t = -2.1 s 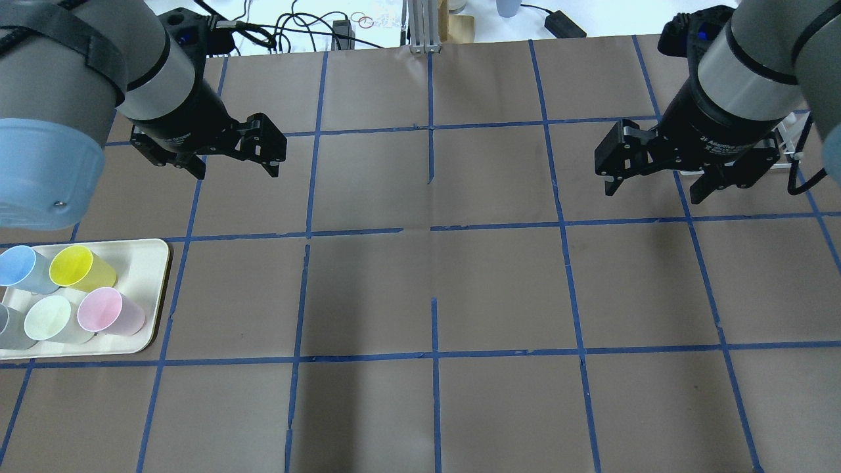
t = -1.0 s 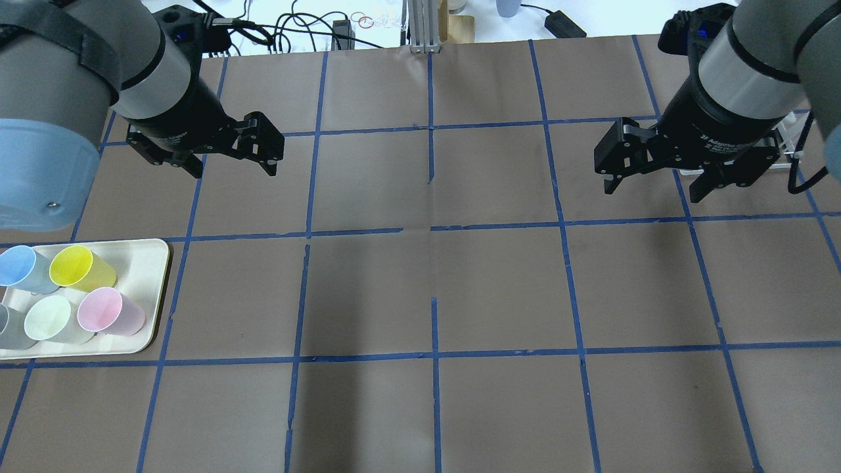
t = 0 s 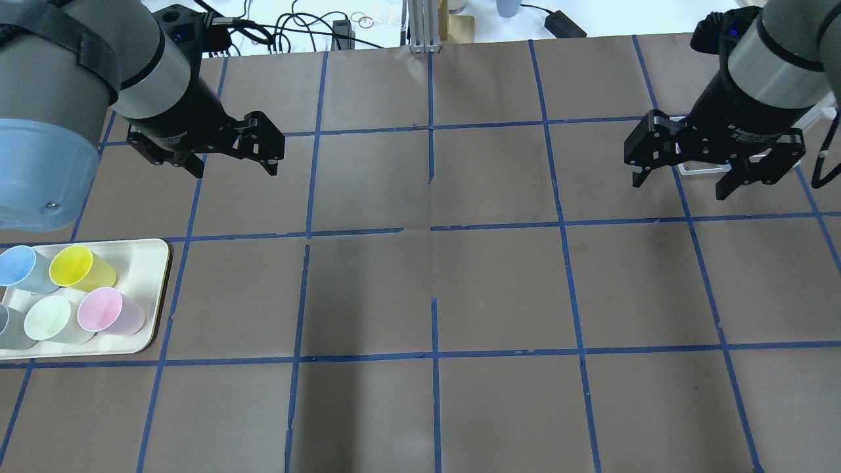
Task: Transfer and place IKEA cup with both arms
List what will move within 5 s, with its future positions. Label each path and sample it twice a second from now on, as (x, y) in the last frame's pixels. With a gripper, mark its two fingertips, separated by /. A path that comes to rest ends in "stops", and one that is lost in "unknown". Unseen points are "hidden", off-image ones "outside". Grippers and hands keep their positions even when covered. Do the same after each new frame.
light blue plastic cup: hidden (736, 143) (736, 143) (736, 143) (736, 143) (736, 143) (736, 143) (736, 143) (739, 142) (744, 140) (761, 123)
robot's right gripper: (640, 181)/(716, 192) (695, 160)/(769, 162) (757, 148)/(826, 143) (770, 143)/(833, 135) (750, 134)/(807, 125) (738, 131)/(790, 119) (732, 134)/(783, 121) (729, 138)/(777, 125) (735, 137)/(770, 128) (741, 132)/(777, 122) (757, 112)/(796, 101)

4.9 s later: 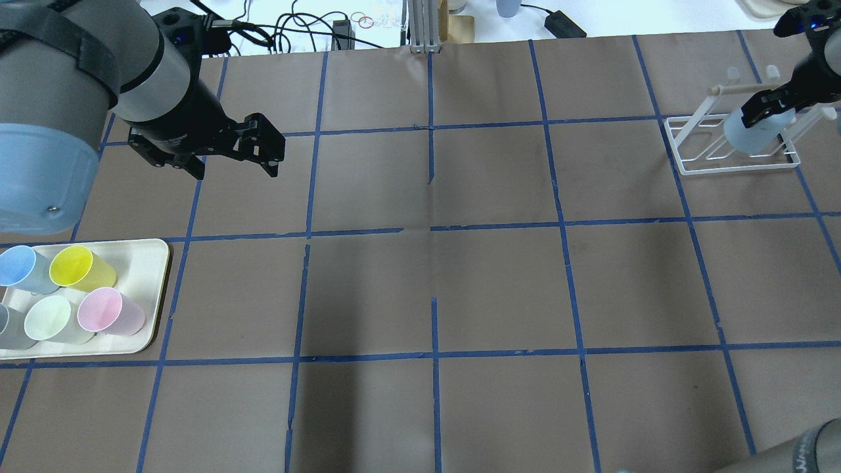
light blue plastic cup: (756, 127) (773, 113) (744, 112) (637, 118) (517, 125) (450, 94) (439, 53) (417, 64) (390, 78) (375, 85) (369, 87)
robot's left gripper: (207, 173)/(273, 171) (198, 170)/(263, 169) (208, 175)/(264, 163) (245, 173)/(282, 141) (306, 146)/(317, 95) (328, 109)/(322, 43) (345, 102)/(337, 30) (353, 89)/(343, 14) (356, 87)/(347, 14) (366, 71)/(363, 42) (365, 59)/(365, 54)
robot's right gripper: (753, 117)/(791, 107) (771, 102)/(812, 90) (757, 101)/(800, 88) (630, 104)/(671, 100) (498, 116)/(537, 123) (430, 74)/(461, 106) (456, 22)/(461, 77) (430, 39)/(433, 94) (401, 52)/(407, 108) (383, 62)/(391, 118) (383, 60)/(393, 124)

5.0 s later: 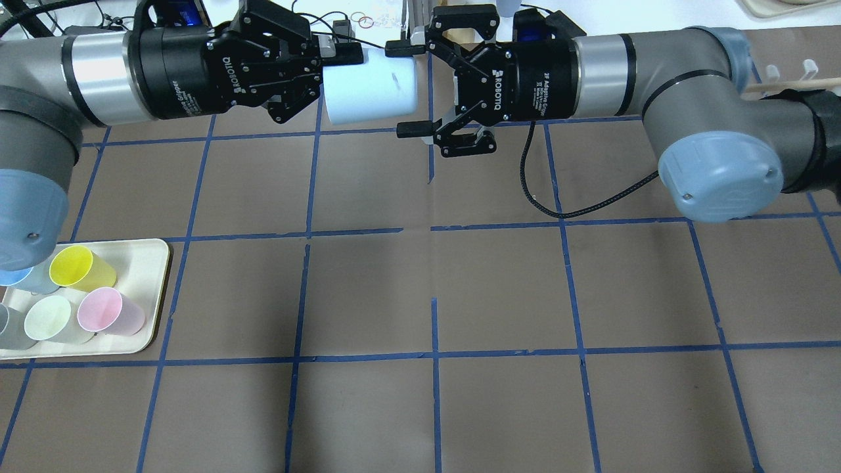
light blue plastic cup: (369, 87) (359, 106) (321, 139) (228, 198) (135, 245) (130, 260) (119, 270) (120, 270) (124, 268) (129, 268) (130, 265)
robot's left gripper: (365, 59)/(365, 54) (365, 63)/(365, 60) (335, 115)/(336, 113) (249, 183)/(251, 183) (156, 235)/(158, 235) (152, 250)/(154, 250) (141, 261)/(144, 261) (141, 258)/(143, 258) (144, 257)/(146, 257) (145, 256)/(149, 255) (125, 241)/(166, 239)
robot's right gripper: (383, 61)/(393, 123) (421, 36)/(427, 116) (497, 26)/(498, 101) (522, 87)/(550, 146) (552, 136)/(602, 178) (584, 169)/(654, 184) (593, 171)/(666, 180) stops

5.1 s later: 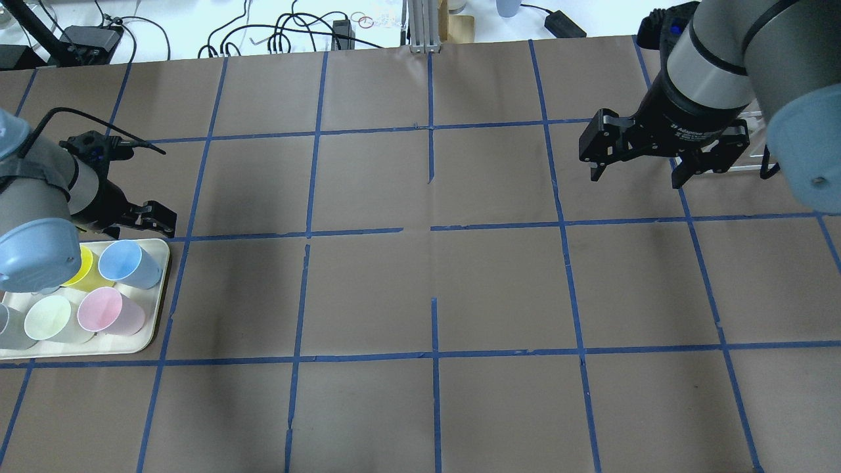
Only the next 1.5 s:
robot's left gripper: (126, 233)/(173, 232) (167, 190)/(224, 183) (214, 161)/(279, 154) (232, 157)/(299, 152)

